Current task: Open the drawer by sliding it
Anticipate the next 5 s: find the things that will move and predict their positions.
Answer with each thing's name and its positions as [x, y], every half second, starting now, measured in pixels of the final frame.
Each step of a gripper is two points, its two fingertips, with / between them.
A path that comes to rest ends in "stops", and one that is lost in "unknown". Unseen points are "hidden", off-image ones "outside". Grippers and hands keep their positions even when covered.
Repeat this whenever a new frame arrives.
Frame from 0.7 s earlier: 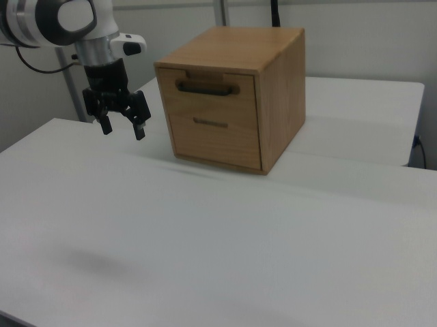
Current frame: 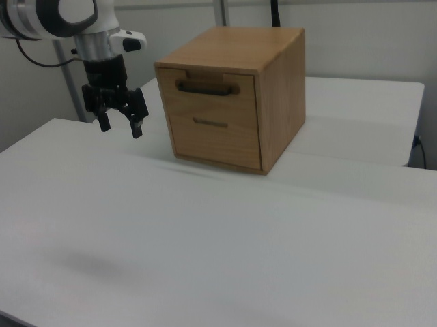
wooden drawer with black handle: [226, 82] [226, 82] [226, 82] [226, 82] [226, 82] [226, 82] [226, 82] [225, 82] [218, 89] [208, 100] [202, 107]
gripper: [139, 137]/[109, 131] [129, 141]/[120, 125] [152, 125]/[158, 101] [174, 111]/[183, 82] [185, 104]/[194, 79] [196, 101]/[202, 82] [201, 97]/[204, 86] [201, 95]/[203, 90] [193, 102]/[195, 97] [176, 117]/[177, 111] [165, 126]/[167, 120]

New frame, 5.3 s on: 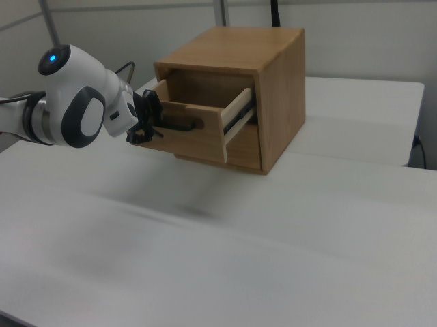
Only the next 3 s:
gripper: [161, 135]/[164, 126] [148, 135]/[162, 109] [137, 116]/[154, 86] [115, 119]/[112, 97] [98, 135]/[71, 130] [119, 139]/[89, 137] [134, 128]/[103, 127]

